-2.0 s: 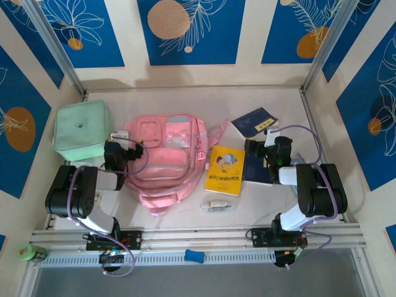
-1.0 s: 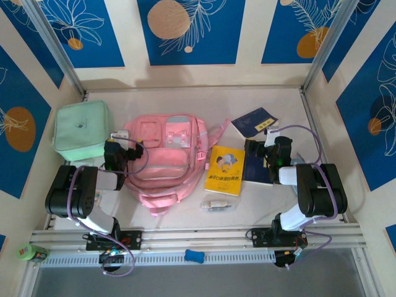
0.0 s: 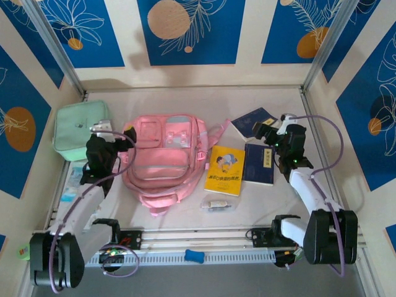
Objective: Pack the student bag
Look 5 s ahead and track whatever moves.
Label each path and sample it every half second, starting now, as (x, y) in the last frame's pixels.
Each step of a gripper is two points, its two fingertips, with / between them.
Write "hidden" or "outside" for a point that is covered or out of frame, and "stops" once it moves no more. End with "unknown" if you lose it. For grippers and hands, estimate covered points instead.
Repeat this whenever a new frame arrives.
pink backpack: (165, 158) (165, 158) (165, 158) (165, 158) (165, 156) (169, 151) (178, 139) (184, 131) (182, 134) (179, 135) (177, 131)
robot's left gripper: (106, 130)/(129, 127) (112, 150)/(130, 141) (121, 177)/(139, 166) (130, 196)/(147, 184) (138, 197)/(153, 184) (138, 194)/(154, 180) (152, 155)/(167, 142) (142, 143)/(158, 131) (131, 151)/(150, 140) (151, 179)/(167, 170) (146, 166)/(159, 157)
robot's right gripper: (260, 125)/(279, 130) (246, 142)/(262, 152) (208, 153)/(225, 159) (199, 144)/(212, 147) (203, 142)/(203, 142) (207, 135)/(208, 135) (221, 126)/(222, 126) (217, 134)/(217, 134) (210, 142)/(216, 148) (211, 145)/(219, 151) (206, 145)/(206, 145)

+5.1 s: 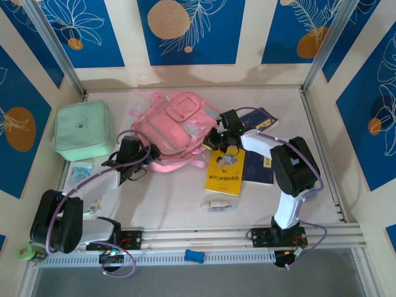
robot's left gripper: (143, 161)/(156, 151) (134, 149)/(151, 141) (163, 163)/(176, 161) (187, 164)/(198, 168) (191, 155)/(198, 156) (193, 153)/(193, 153) (182, 158)/(183, 158) (178, 162)/(178, 162) (179, 164)/(179, 164) (179, 164)/(179, 164) (176, 166)/(176, 166)
robot's right gripper: (204, 144)/(204, 144) (200, 144)/(201, 144) (197, 145)/(197, 145) (198, 145)/(198, 145) (198, 144)/(198, 144) (199, 143)/(199, 143) (201, 138)/(201, 138) (202, 129)/(203, 130) (201, 135)/(209, 144) (187, 148)/(194, 155) (193, 146)/(193, 147)

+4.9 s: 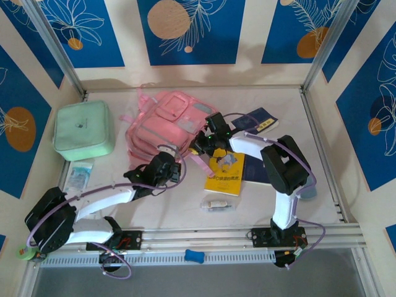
robot's left gripper: (178, 165)/(178, 165) (168, 168)/(168, 168) (172, 166)/(172, 166) (168, 168)/(168, 168) (173, 169)/(173, 169) (172, 168)/(172, 168) (173, 167)/(173, 167) (170, 167)/(170, 167) (147, 163)/(147, 163) (137, 154)/(137, 154) (136, 151)/(136, 151)
robot's right gripper: (191, 148)/(191, 148) (199, 138)/(202, 141) (180, 150)/(190, 162) (177, 156)/(178, 157) (200, 146)/(201, 146) (200, 141)/(210, 146) (184, 157)/(195, 166) (188, 160)/(189, 160) (200, 152)/(200, 152) (199, 154)/(200, 154) (195, 154)/(195, 155)

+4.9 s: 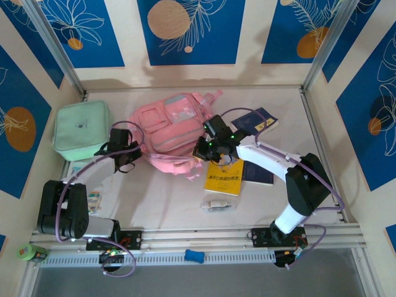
robot's left gripper: (135, 152)/(135, 152) (131, 144)/(135, 142) (131, 144)/(139, 141) (171, 171)/(180, 170) (200, 180)/(210, 179) (203, 180)/(213, 179) stops
robot's right gripper: (196, 154)/(196, 155) (187, 161)/(187, 161) (175, 166)/(185, 169) (212, 171)/(224, 174) (233, 182)/(243, 188) (234, 180)/(243, 185) (231, 181)/(240, 186) (229, 175)/(238, 180) (232, 176)/(238, 180) (233, 176)/(237, 178) (235, 176)/(235, 177)

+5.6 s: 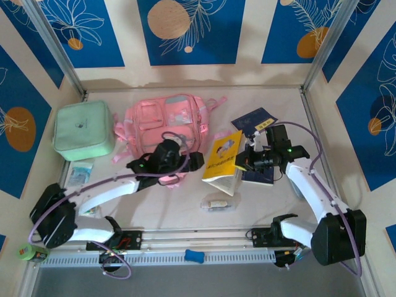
yellow book: (223, 161) (216, 140) (205, 135) (201, 132) (204, 132) (202, 132) (200, 132) (209, 136) (218, 140) (226, 144) (234, 146)
robot's left gripper: (188, 160)/(202, 158) (180, 150)/(192, 143) (193, 140)/(198, 135) (193, 138)/(194, 137) (197, 138)/(198, 138) (196, 138)/(197, 137) (192, 140)/(193, 139) (177, 143)/(186, 143) (164, 150)/(178, 159) (166, 145)/(179, 156) (175, 143)/(177, 145)
robot's right gripper: (234, 164)/(234, 164) (229, 144)/(229, 144) (218, 140)/(218, 140) (219, 144)/(220, 145) (216, 149)/(225, 156) (208, 140)/(212, 148) (210, 146)/(211, 149) (219, 147)/(220, 148) (234, 154)/(235, 155) (238, 156)/(239, 157) (241, 155)/(242, 156)

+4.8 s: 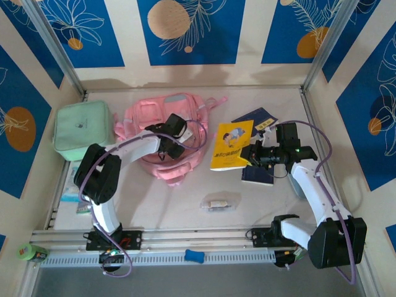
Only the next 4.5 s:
pink backpack: (166, 134) (166, 133) (172, 138) (175, 141) (175, 142) (174, 141) (174, 141) (174, 142) (173, 143) (170, 144)
yellow book: (231, 146) (238, 145) (216, 152) (192, 150) (176, 141) (175, 141) (176, 138) (177, 136) hidden hidden
robot's left gripper: (171, 145)/(177, 151) (178, 139)/(178, 140) (179, 122)/(179, 122) (176, 122)/(176, 122) (174, 120)/(174, 120) (174, 120)/(174, 120) (174, 120)/(174, 120) (173, 123)/(174, 123) (173, 142)/(175, 143) (207, 160)/(218, 162)
robot's right gripper: (239, 156)/(240, 157) (244, 155)/(245, 156) (236, 159)/(237, 160) (198, 161)/(200, 162) (183, 145)/(189, 149) (188, 162)/(188, 162) (193, 150)/(193, 151) (210, 154)/(210, 154) (250, 157)/(255, 161) (266, 160)/(274, 169)

